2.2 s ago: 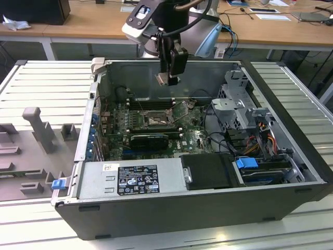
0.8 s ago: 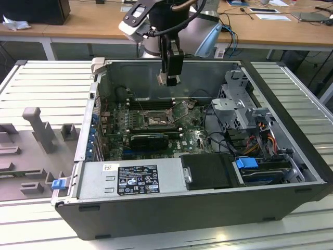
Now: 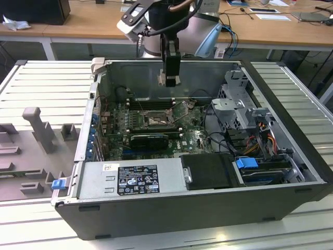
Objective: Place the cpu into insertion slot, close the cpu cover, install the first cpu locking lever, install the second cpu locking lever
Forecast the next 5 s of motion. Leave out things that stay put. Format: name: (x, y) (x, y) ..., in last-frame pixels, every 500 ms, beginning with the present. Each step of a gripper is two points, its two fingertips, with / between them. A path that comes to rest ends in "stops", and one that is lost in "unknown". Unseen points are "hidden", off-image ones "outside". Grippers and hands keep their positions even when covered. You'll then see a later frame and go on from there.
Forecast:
square silver CPU: (169, 80) (169, 82) (169, 84) (169, 85) (169, 86) (169, 87) (168, 88) (168, 88) (168, 89) stops
gripper: (170, 86)/(168, 75) (170, 88)/(168, 77) (170, 90)/(168, 79) (170, 92)/(168, 81) (170, 93)/(168, 81) (169, 94)/(168, 82) (169, 95)/(168, 83) (169, 95)/(168, 84) stops

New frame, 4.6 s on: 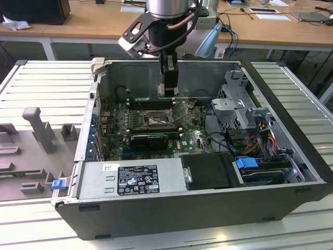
square silver CPU: (168, 90) (168, 91) (168, 93) (167, 95) (167, 98) (166, 100) (166, 102) (166, 104) (165, 105) (165, 107) (164, 109)
gripper: (169, 97)/(167, 86) (169, 98)/(167, 87) (169, 100)/(167, 88) (168, 102)/(167, 91) (168, 104)/(166, 93) (168, 107)/(166, 95) (167, 109)/(166, 98) (167, 111)/(165, 100) (166, 112)/(165, 101) (165, 114)/(164, 103) (164, 116)/(163, 105)

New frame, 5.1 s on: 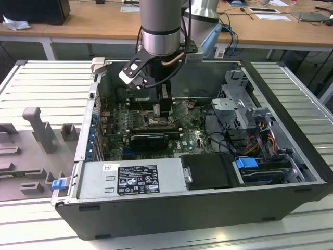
square silver CPU: (163, 109) (163, 110) (162, 111) (162, 111) (161, 112) (160, 112) (159, 113) (159, 114) (158, 115) stops
gripper: (164, 117)/(163, 106) (162, 118)/(161, 107) (162, 118)/(161, 107) (162, 118)/(161, 107) (162, 119)/(160, 108) (161, 119)/(160, 108) (160, 118)/(159, 107) (160, 119)/(159, 109) (158, 122)/(157, 111) stops

